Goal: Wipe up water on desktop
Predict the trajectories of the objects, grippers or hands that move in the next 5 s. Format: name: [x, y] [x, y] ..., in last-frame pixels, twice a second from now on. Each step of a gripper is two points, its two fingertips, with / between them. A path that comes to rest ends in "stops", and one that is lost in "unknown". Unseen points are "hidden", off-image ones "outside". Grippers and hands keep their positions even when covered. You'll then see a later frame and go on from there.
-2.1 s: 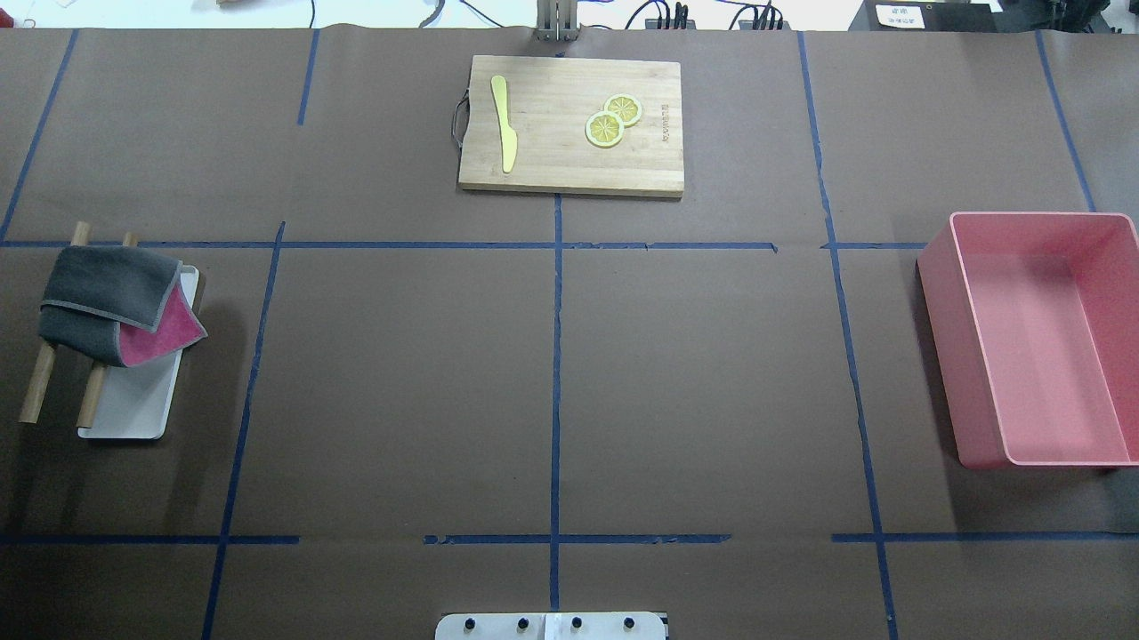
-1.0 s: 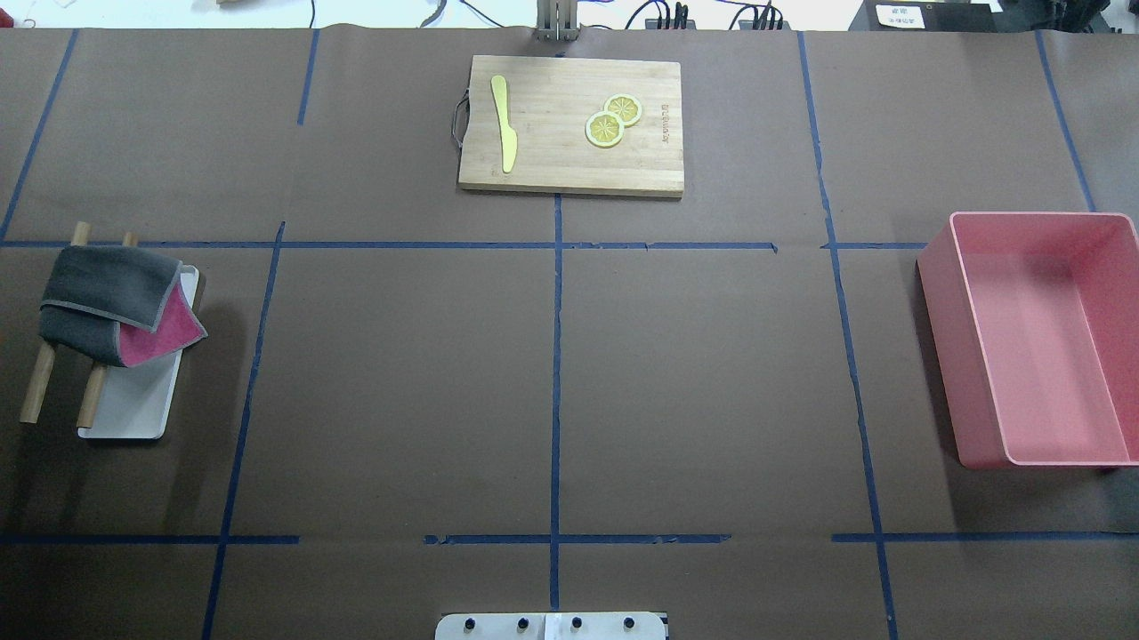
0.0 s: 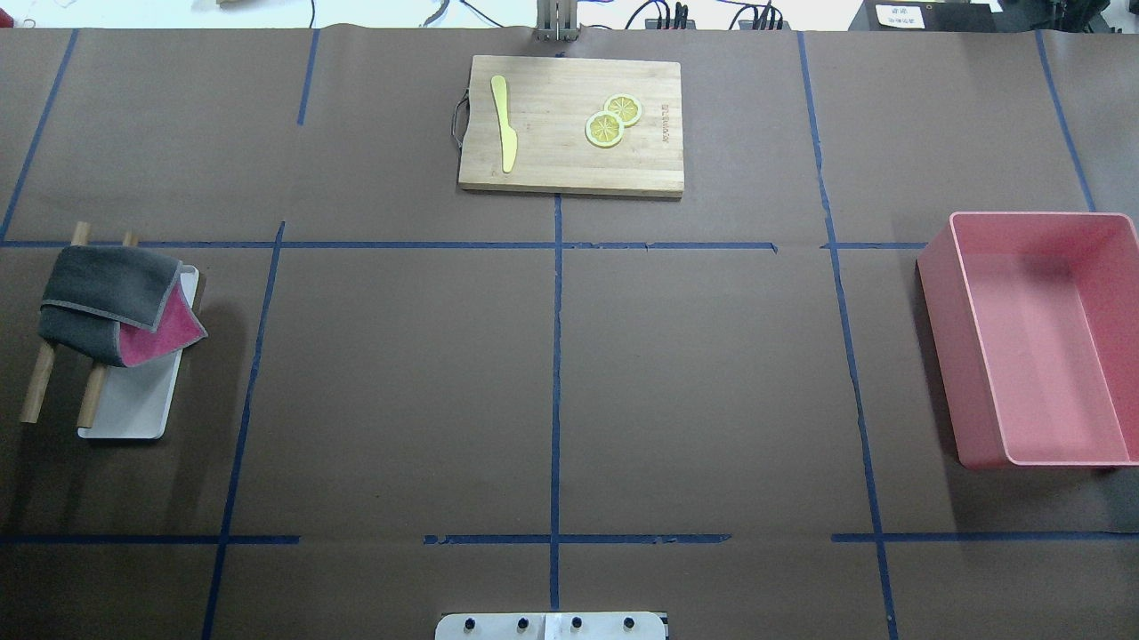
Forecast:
grey and pink cloth: [117, 304] [117, 304] [117, 304] [117, 304] [117, 304] [117, 306] [116, 306] [107, 265] [123, 210] [173, 167] [281, 181]
robot's left gripper: outside outside/[46, 248] [24, 258]/[79, 255] [40, 263]/[86, 262] [48, 265]/[86, 265] [62, 267]/[78, 266] [69, 267]/[70, 267] [58, 240]/[59, 239] [63, 153]/[65, 153] [121, 113]/[123, 112] [250, 141]/[251, 140]
robot's right gripper: outside outside outside outside outside outside outside outside outside [1006, 170]/[1070, 162] [773, 169]/[837, 156]

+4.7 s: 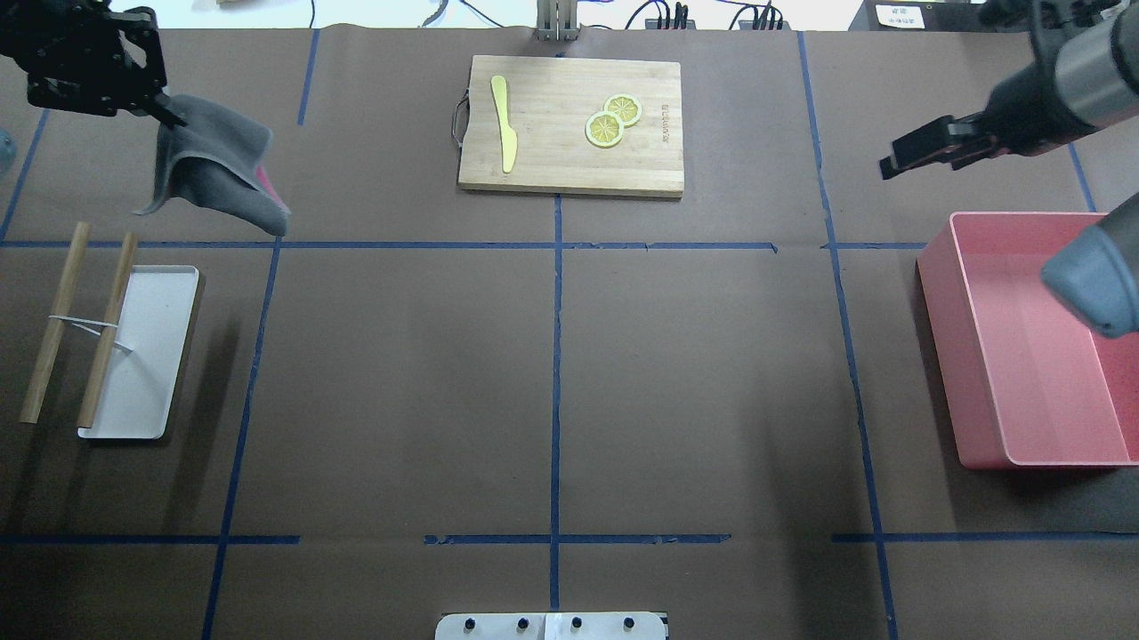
grey and pink cloth: [215, 162] [335, 195] [413, 204] [458, 240] [494, 268] [510, 280] [513, 282] [516, 284] [520, 291] [530, 302] [569, 306]
robot's left gripper: [182, 121]/[183, 121] [308, 159]/[309, 158] [398, 164]/[399, 163] [453, 208]/[454, 207] [485, 223]/[486, 222] [503, 241]/[504, 240] [505, 245]/[506, 244] [507, 246]/[508, 245] [505, 247]/[509, 244] [441, 239]/[504, 195] [321, 168]/[385, 126]
robot's right gripper: [884, 172]/[948, 162] [697, 183]/[761, 165] [574, 273]/[639, 236] [539, 317]/[604, 275] [527, 340]/[592, 297] [525, 344]/[590, 300] [524, 338]/[585, 298] [545, 315]/[554, 309] [547, 311]/[550, 309] [550, 307]/[553, 305] [593, 310]/[595, 308]

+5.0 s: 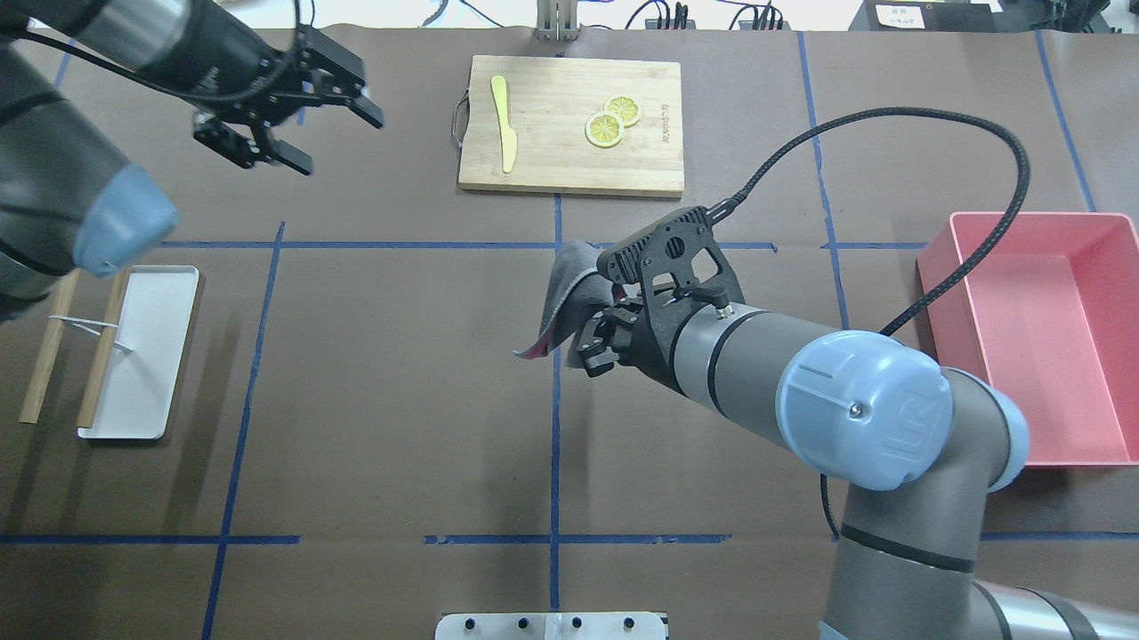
grey and pink cloth: [571, 306] [635, 331] [699, 355] [739, 356] [753, 333] [768, 309] [766, 305] [743, 329] [714, 407] [714, 419] [732, 393]
robot's left gripper: [315, 164]/[379, 122] [160, 65]/[228, 40] outside/[76, 77] outside outside outside outside outside outside outside outside
robot's right gripper: [595, 310]/[598, 308] [666, 304]/[669, 303] [744, 333]/[746, 332] [755, 381]/[758, 380] [766, 376]/[768, 375] [783, 295]/[785, 294] [795, 267]/[797, 267] [755, 329]/[757, 328] [719, 417]/[721, 417] [709, 465]/[711, 465] [733, 424]/[735, 424]

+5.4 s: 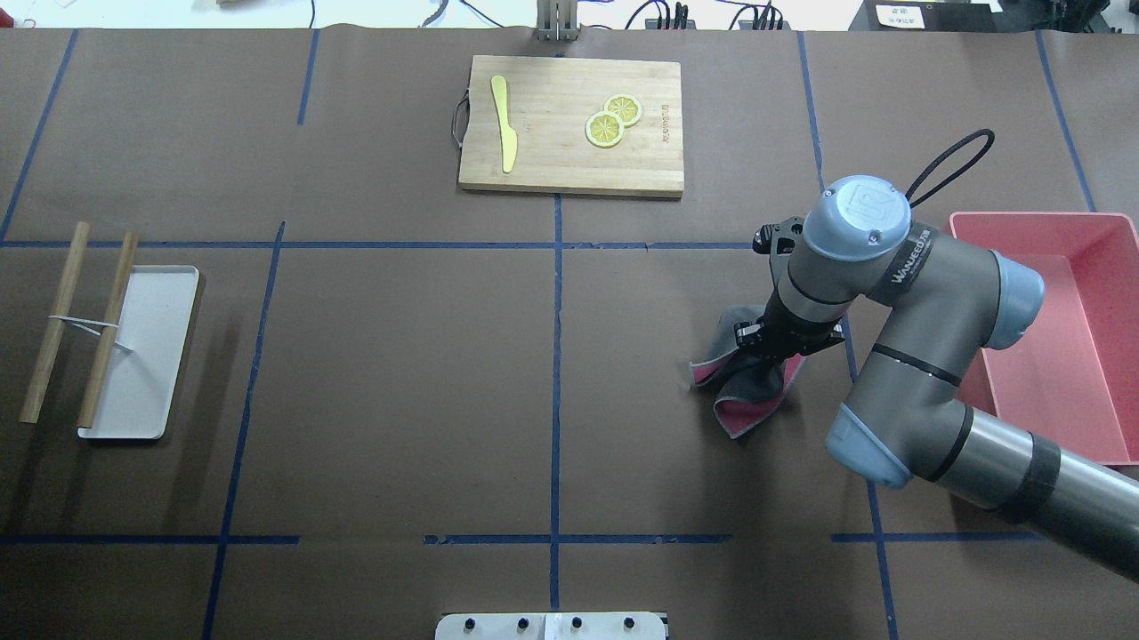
grey and pink cloth: [747, 370] [777, 303] [826, 243] [949, 239] [1044, 277] [1029, 314] [1016, 347] stops
robot's right gripper: [771, 362]/[774, 362] [790, 289]/[793, 289] [847, 226]/[850, 227] [1002, 205]/[1006, 205] [1130, 254]/[1133, 253] outside outside outside outside outside outside

